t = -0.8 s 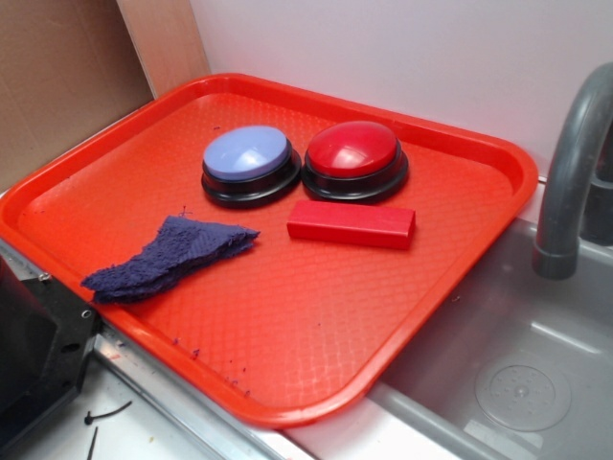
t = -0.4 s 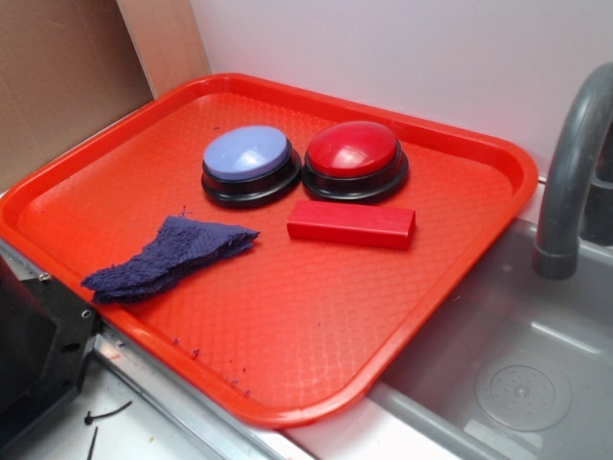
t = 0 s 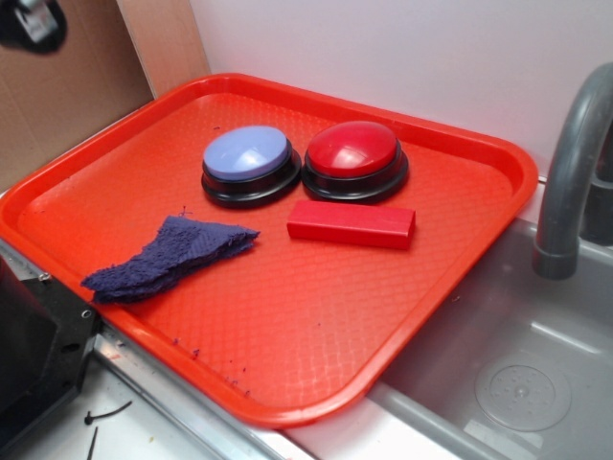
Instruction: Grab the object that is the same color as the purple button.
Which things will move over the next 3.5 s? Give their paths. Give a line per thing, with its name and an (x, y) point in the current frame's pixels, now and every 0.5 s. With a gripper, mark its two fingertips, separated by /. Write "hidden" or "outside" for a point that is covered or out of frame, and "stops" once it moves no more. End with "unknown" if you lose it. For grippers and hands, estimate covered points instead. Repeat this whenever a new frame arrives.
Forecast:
dark purple cloth: (170, 258) (170, 258) (170, 258) (168, 260) (167, 262) (154, 222) (142, 182) (129, 142)
robot's right gripper: outside/(50, 35) (72, 137)/(128, 147) (142, 241)/(199, 257) (158, 270)/(219, 296) (159, 276)/(201, 292) (159, 276)/(185, 285) (146, 261)/(164, 269) (116, 160)/(134, 166)

